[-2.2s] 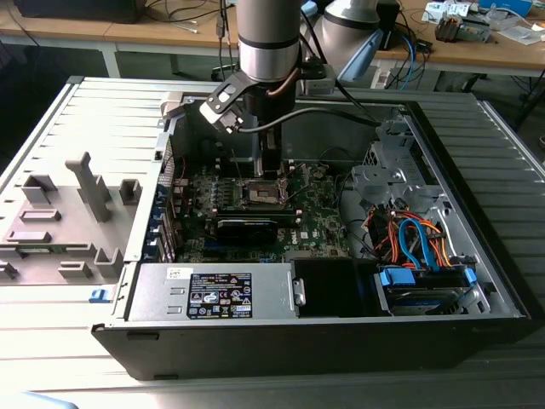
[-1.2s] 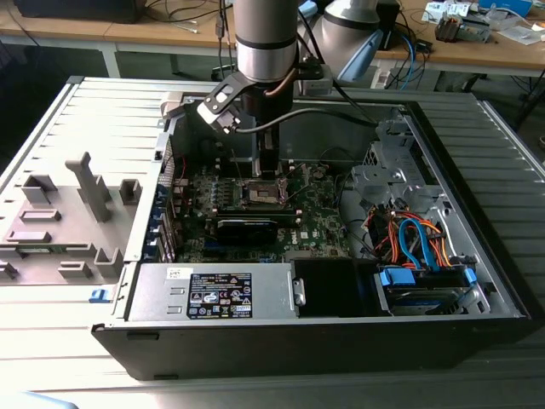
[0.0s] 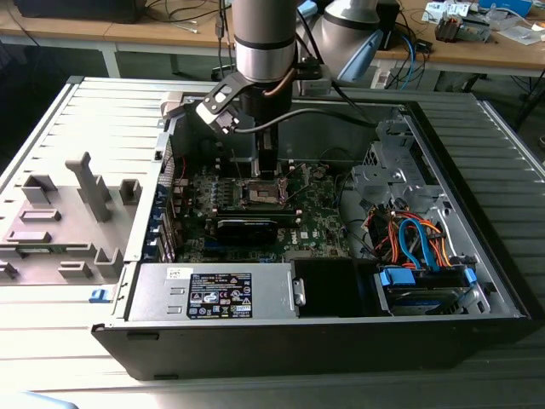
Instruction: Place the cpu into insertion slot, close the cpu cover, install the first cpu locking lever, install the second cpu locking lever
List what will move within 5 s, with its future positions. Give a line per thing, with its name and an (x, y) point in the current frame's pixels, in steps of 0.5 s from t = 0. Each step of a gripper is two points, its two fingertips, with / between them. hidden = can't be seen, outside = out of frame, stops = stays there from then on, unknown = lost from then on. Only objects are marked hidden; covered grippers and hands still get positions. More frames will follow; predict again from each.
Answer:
square silver CPU: (267, 171) (265, 174) (264, 176) (263, 179) (262, 181) stops
gripper: (268, 179)/(266, 161) (265, 180)/(264, 162) (263, 188)/(262, 170) stops

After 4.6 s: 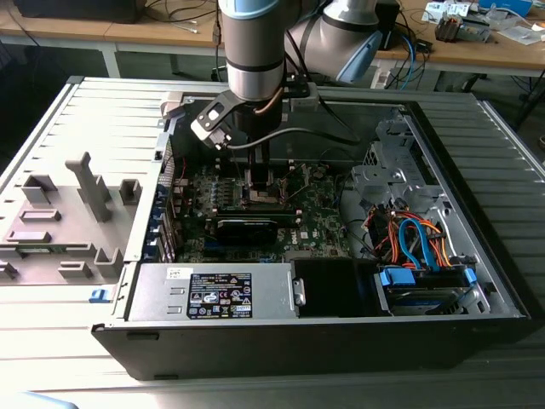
square silver CPU: (259, 181) (259, 183) (259, 185) (259, 188) (259, 189) stops
gripper: (260, 189)/(259, 172) (260, 190)/(259, 172) (260, 196)/(259, 179) (260, 197)/(259, 179) (260, 198)/(259, 180) (259, 198)/(258, 181) (261, 200)/(259, 183) (263, 202)/(262, 185) stops

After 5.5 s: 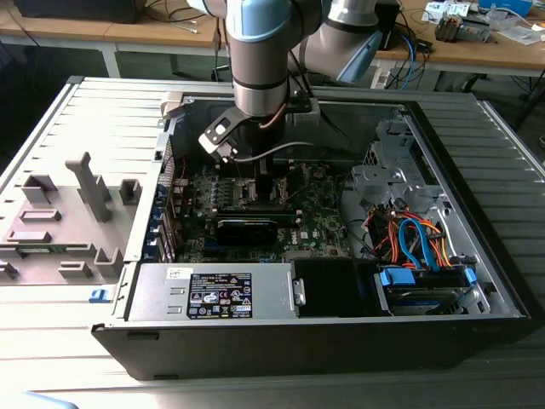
gripper: (264, 199)/(263, 179) (264, 197)/(263, 180) (264, 193)/(264, 185) (265, 189)/(265, 189) (265, 190)/(265, 190) (264, 189)/(264, 189) (264, 185)/(264, 184) (264, 180)/(264, 180) (265, 176)/(264, 176) (265, 172)/(265, 171) (265, 168)/(265, 167)

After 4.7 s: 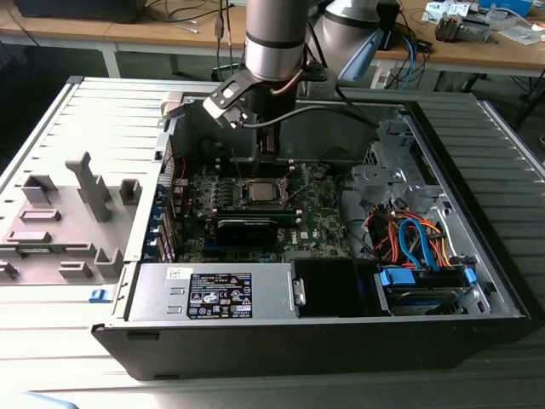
gripper: (265, 170)/(265, 170) (265, 166)/(265, 166) (265, 162)/(265, 161) (265, 162)/(265, 161) (265, 162)/(265, 161) (266, 163)/(266, 163) (268, 164)/(268, 164) (270, 164)/(270, 164) (272, 165)/(272, 165) stops

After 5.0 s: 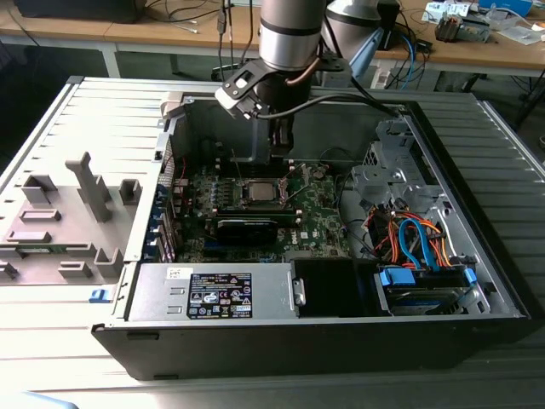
gripper: (276, 166)/(276, 165) (277, 166)/(277, 166) (278, 166)/(278, 166) (279, 167)/(279, 166) (280, 167)/(280, 167) (286, 169)/(286, 168) (293, 169)/(293, 169) (298, 169)/(298, 169) (303, 169)/(303, 169) stops

